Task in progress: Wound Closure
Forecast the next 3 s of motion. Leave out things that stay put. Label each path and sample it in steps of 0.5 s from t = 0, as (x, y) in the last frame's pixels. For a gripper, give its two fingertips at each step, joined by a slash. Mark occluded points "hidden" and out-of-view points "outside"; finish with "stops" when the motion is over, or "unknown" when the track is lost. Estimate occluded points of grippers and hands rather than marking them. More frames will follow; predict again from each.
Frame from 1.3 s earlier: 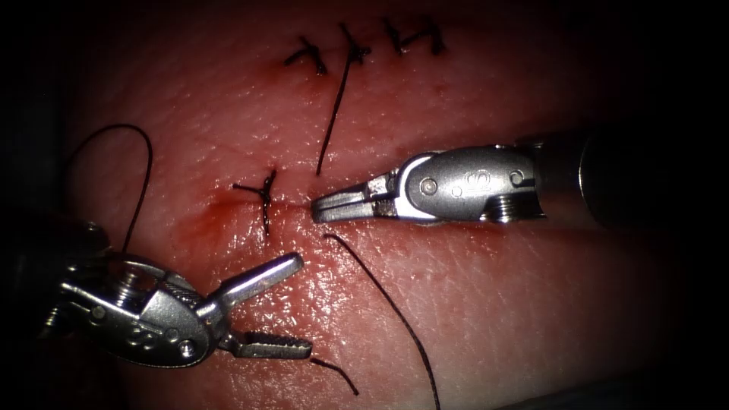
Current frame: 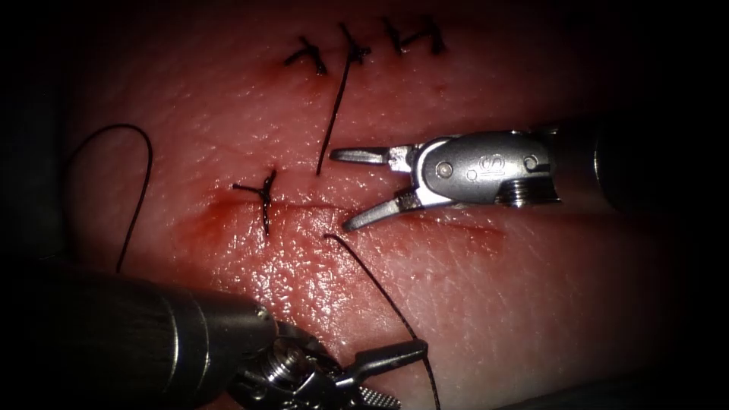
long black suture thread: (362, 265) (362, 265) (361, 263) (360, 253) (351, 248) (342, 244) (337, 241)
left gripper: (426, 347)/(399, 404) (457, 366)/(431, 408) (489, 384)/(473, 407) (440, 359)/(434, 369) (424, 318)/(419, 330) (408, 277)/(404, 290) (399, 253)/(395, 266)
right gripper: (331, 154)/(344, 227) (335, 155)/(350, 228) (351, 159)/(362, 231) (358, 166)/(370, 237) (349, 163)/(361, 235) (340, 160)/(352, 233) (335, 158)/(346, 232)

